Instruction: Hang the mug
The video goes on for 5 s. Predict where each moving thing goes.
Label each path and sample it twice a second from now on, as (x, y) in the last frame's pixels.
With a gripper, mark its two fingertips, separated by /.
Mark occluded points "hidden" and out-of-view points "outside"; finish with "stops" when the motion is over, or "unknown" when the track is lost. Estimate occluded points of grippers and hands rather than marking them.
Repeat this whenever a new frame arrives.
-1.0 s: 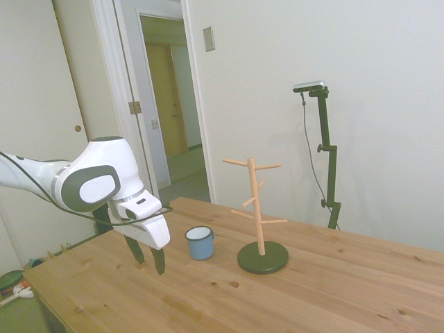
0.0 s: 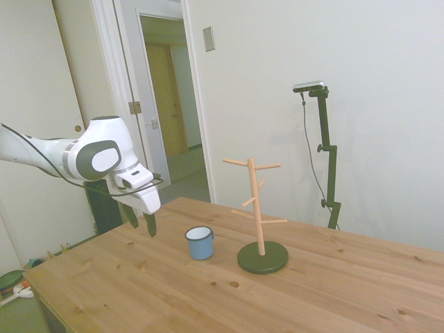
blue enamel mug: (200, 243) (200, 243) (200, 243) (200, 243) (200, 243) (200, 243) (200, 243) (199, 246) (198, 235) (197, 216) (194, 185)
gripper: (152, 233)/(136, 225) (177, 217)/(162, 211) (182, 225)/(167, 219) (189, 226)/(175, 220) (191, 237)/(177, 230) (193, 245)/(179, 238) (191, 247)/(184, 243) (192, 246)/(189, 244) (190, 244)/(190, 244) (189, 215)/(189, 215) (183, 181)/(183, 181)

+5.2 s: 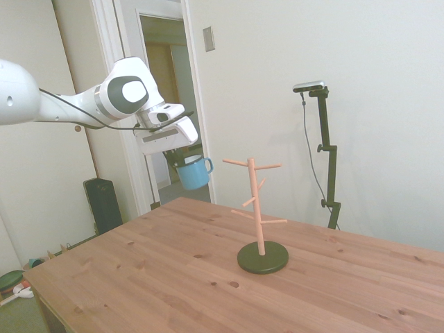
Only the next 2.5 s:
blue enamel mug: (193, 172) (206, 168) (214, 168) (220, 171) (226, 176) (230, 181)
gripper: (185, 174)/(185, 174) (197, 170)/(197, 170) (203, 171)/(203, 171) (209, 174)/(209, 174) (212, 173)/(212, 173) (211, 171)/(208, 171)

